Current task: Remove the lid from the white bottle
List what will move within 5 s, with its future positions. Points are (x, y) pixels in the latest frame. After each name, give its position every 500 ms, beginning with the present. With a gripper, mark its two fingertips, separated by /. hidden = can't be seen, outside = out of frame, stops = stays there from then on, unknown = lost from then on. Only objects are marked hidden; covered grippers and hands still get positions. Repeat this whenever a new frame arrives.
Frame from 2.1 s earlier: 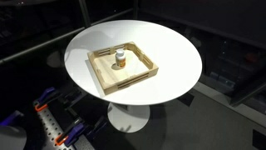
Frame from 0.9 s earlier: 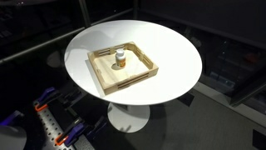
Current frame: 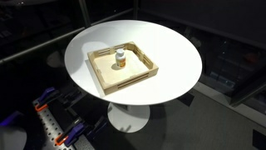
gripper: outside outside (117, 19)/(104, 11) (120, 28)/(108, 20) (122, 33)/(111, 24) (124, 46)/(114, 38) (124, 54)/(115, 46) (126, 56)/(116, 48) (125, 57)/(117, 49) (124, 55)/(117, 50) (124, 55)/(119, 51)

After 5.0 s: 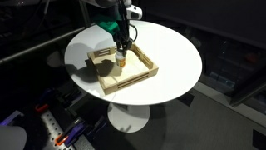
white bottle lid: (121, 51) (121, 52) (122, 52) (123, 52) (123, 51) (121, 49) (116, 49) (111, 49) (108, 54) (109, 57) (110, 64)
gripper: (124, 55)/(119, 51) (125, 55)/(120, 52) (126, 54)/(120, 51) (128, 53)/(119, 51) (127, 53)/(120, 52) (128, 49)/(120, 49) (124, 47)/(117, 46) (115, 49)/(108, 48) (112, 56)/(105, 55) (114, 58)/(106, 56) (117, 51)/(104, 46)

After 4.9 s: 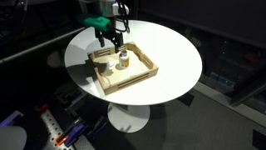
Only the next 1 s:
gripper: (116, 53)/(103, 48) (119, 38)/(109, 31) (118, 13)/(107, 7)

